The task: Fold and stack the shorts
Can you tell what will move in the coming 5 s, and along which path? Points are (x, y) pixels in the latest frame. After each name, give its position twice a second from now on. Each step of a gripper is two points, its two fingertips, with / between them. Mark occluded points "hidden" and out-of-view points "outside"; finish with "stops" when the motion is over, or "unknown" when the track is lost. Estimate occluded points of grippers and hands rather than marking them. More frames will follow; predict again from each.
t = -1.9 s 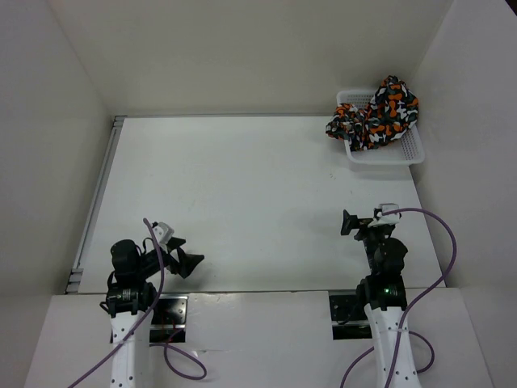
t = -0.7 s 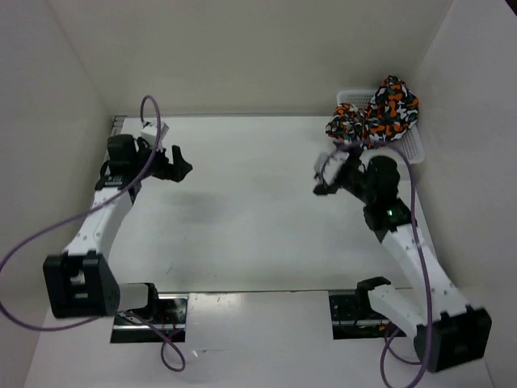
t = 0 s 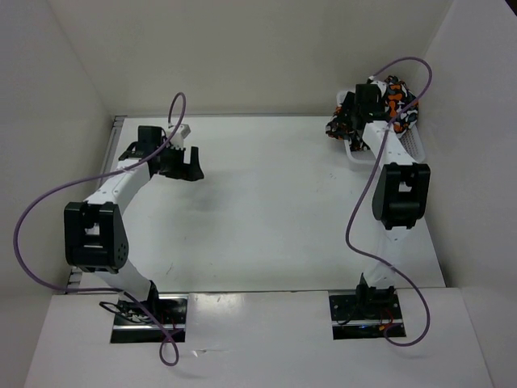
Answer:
orange camouflage shorts: (378, 118) (378, 117) (379, 115) (378, 108) (330, 58) (252, 149) (233, 179) stops
robot's left gripper: (183, 172)/(203, 176) (183, 173)/(203, 177) (185, 173)/(205, 177) (187, 171)/(206, 175) (178, 157)/(199, 162) (148, 153)/(173, 155) (184, 204)/(205, 211) (184, 234)/(205, 247) (194, 223)/(210, 234) (204, 233)/(204, 233) (202, 236)/(202, 236)
robot's right gripper: (341, 118)/(360, 126) (342, 126)/(345, 127) (350, 121)/(352, 122) (363, 89)/(365, 89) outside (280, 103)/(305, 98) (285, 142)/(304, 137) (256, 154)/(274, 151) (254, 144)/(272, 140) (245, 153)/(261, 148) (260, 164)/(263, 163)

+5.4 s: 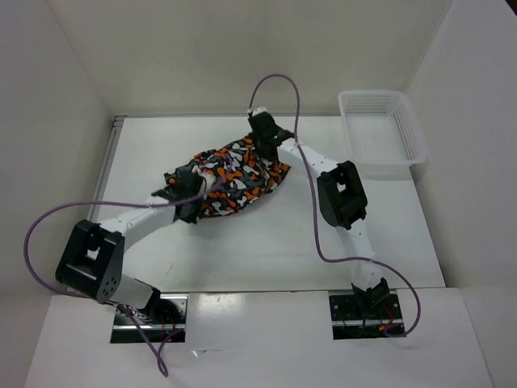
orange camouflage shorts: (229, 178) (240, 96) (213, 99) (204, 131) (235, 153) (233, 117) (234, 138) (242, 187) (236, 188) (237, 173) (243, 166)
robot's left gripper: (189, 215)/(189, 215) (131, 75)/(131, 75) (49, 47)/(49, 47) (85, 43)/(85, 43) (149, 87)/(149, 87) (127, 40)/(127, 40) (123, 111)/(123, 111) (160, 210)/(160, 210) (167, 203)/(167, 203) (187, 119)/(187, 119) (205, 100)/(205, 100)
robot's right gripper: (266, 149)/(266, 149) (308, 16)/(308, 16) (280, 56)/(280, 56) (302, 78)/(302, 78) (297, 101)/(297, 101) (303, 52)/(303, 52) (290, 146)/(290, 146) (318, 215)/(318, 215) (318, 215)/(318, 215) (315, 184)/(315, 184) (315, 178)/(316, 178)

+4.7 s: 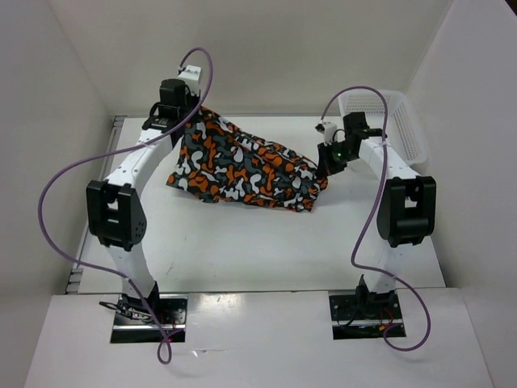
orange camouflage shorts: (241, 166) (245, 166) (247, 167) (247, 167) (247, 167) (242, 174) (233, 187) stops
robot's left gripper: (195, 108)/(195, 108) (206, 105)/(207, 106) (192, 108)/(214, 111) (171, 163)/(193, 168) (173, 173)/(186, 176) (179, 200)/(179, 200) (159, 175)/(178, 177) (179, 154)/(192, 155) (181, 154)/(191, 155) (184, 158)/(190, 159) (187, 157)/(187, 157)
robot's right gripper: (316, 177)/(316, 177) (315, 173)/(325, 171) (315, 130)/(320, 128) (293, 170)/(293, 170) (302, 158)/(302, 158) (268, 165)/(268, 165) (284, 207)/(284, 207) (286, 205)/(286, 205) stops

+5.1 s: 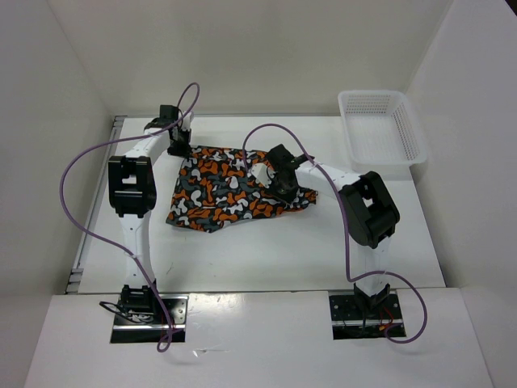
orange camouflage shorts: (234, 186) (232, 183) (229, 176) (230, 178) stops
robot's left gripper: (187, 157)/(187, 157) (185, 142)/(185, 142) (184, 138)/(184, 138) (182, 142)/(196, 144) (187, 146)/(196, 147) (184, 143)/(195, 144) (185, 148)/(196, 149) (189, 148)/(197, 149) (191, 150)/(191, 150) (190, 150)/(190, 150) (188, 127)/(188, 127)

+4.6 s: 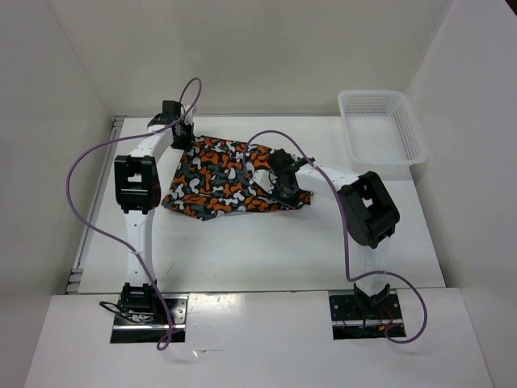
orange camouflage shorts: (232, 179) (233, 176) (235, 174) (239, 176) (239, 175) (237, 176) (236, 186) (237, 203) stops
robot's left gripper: (190, 149)/(190, 149) (188, 124)/(188, 124) (191, 132)/(191, 132) (177, 134)/(196, 137) (165, 186)/(185, 187) (174, 190)/(180, 190) (176, 205)/(176, 205) (173, 226)/(174, 226) stops
robot's right gripper: (289, 206)/(289, 206) (290, 205)/(290, 205) (291, 198)/(291, 198) (297, 146)/(301, 143) (307, 196)/(325, 194) (302, 200)/(307, 200) (311, 203)/(311, 203) (310, 197)/(327, 193) (293, 176)/(309, 168) (300, 169)/(300, 169) (303, 164)/(322, 162)

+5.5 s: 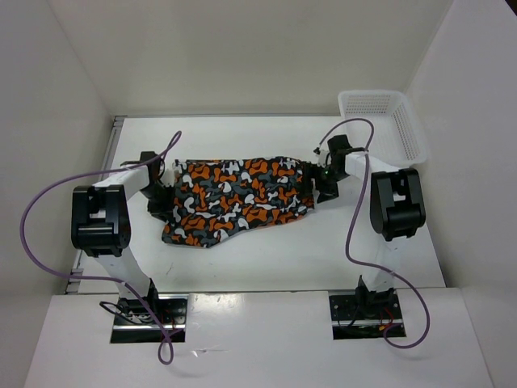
orange camouflage shorts: (233, 200) (230, 197) (230, 196) (240, 194) (266, 189) (272, 190) (267, 194) (263, 200) (258, 201) (254, 196) (254, 196)
robot's left gripper: (170, 222)/(173, 222) (167, 219)/(170, 219) (155, 183)/(166, 183) (228, 183)/(237, 186) (262, 175)/(271, 180) (218, 176)/(230, 181) (233, 190)/(233, 190) (236, 192)/(236, 192) (233, 191)/(233, 191) (209, 181)/(218, 181) (219, 151)/(232, 154)
robot's right gripper: (298, 199)/(316, 201) (300, 200)/(300, 200) (300, 193)/(300, 193) (307, 186)/(307, 186) (331, 169)/(331, 169) (335, 160)/(335, 160) (290, 165)/(290, 165) (252, 176)/(252, 176) (228, 196)/(242, 177) (246, 189)/(258, 173) (240, 196)/(249, 180)

